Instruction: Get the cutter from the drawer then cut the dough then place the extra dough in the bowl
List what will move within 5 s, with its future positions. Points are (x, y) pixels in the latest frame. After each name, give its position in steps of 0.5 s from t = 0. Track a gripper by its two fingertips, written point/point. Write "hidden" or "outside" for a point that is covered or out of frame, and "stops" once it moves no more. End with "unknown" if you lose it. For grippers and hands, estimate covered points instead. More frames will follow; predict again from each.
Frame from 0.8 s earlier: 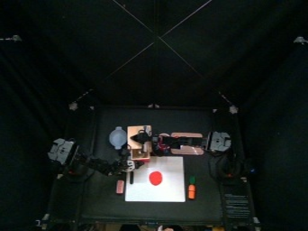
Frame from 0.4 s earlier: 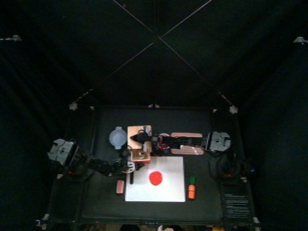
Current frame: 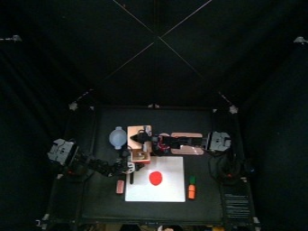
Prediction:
small metal dough cutter: (141, 156) (141, 156) (141, 156) (141, 156) (141, 156) (141, 156) (141, 156) (140, 156) (140, 155) (142, 158) (149, 165)
left gripper: (144, 165)/(144, 164) (142, 169)/(142, 168) (138, 170)/(139, 167) (130, 160)/(131, 152) (129, 153)/(129, 146) (129, 153)/(128, 145) (129, 152)/(128, 145) (129, 152)/(128, 144) (128, 152)/(128, 144) (128, 150)/(128, 143) (130, 148)/(129, 141)
right gripper: (130, 137)/(130, 138) (130, 137)/(130, 138) (130, 137)/(130, 139) (131, 141)/(131, 143) (138, 156)/(138, 158) (140, 154)/(140, 159) (140, 153)/(140, 159) (138, 153)/(138, 158) (137, 153)/(137, 157) (140, 156)/(140, 159) (147, 163)/(148, 166)

